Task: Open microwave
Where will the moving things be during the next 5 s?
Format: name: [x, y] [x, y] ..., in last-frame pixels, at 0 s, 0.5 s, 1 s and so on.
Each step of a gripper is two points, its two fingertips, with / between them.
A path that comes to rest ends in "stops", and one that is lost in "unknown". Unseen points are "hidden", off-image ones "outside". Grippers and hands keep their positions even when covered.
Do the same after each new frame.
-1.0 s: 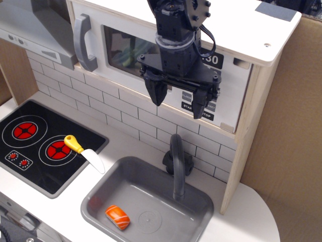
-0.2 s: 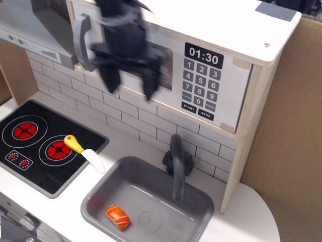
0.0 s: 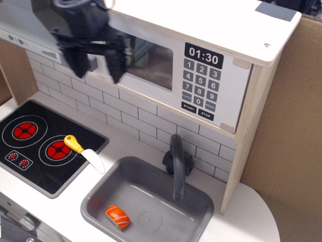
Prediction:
white microwave door with gray handle: [155, 66] [155, 66] [155, 66] [155, 66] [155, 66] [149, 76] [140, 89] [139, 90] [139, 90] [139, 91] [137, 97]
black robot gripper: [80, 78]/[116, 83] [53, 61]/[87, 67] [49, 55]/[82, 61] [60, 55]/[82, 60] [70, 54]/[82, 58] [57, 71]/[69, 76] [34, 97]/[49, 104] [1, 86]/[27, 97] outside [20, 69]/[55, 78] [52, 84]/[86, 95]

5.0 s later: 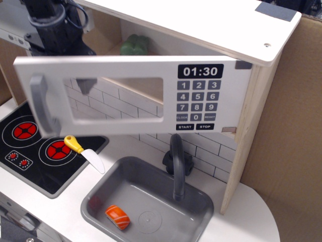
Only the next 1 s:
white microwave door with gray handle: [137, 97] [138, 124] [142, 140]
black robot gripper: [52, 84]/[86, 95] [62, 112]/[97, 126] [86, 115]/[122, 129]

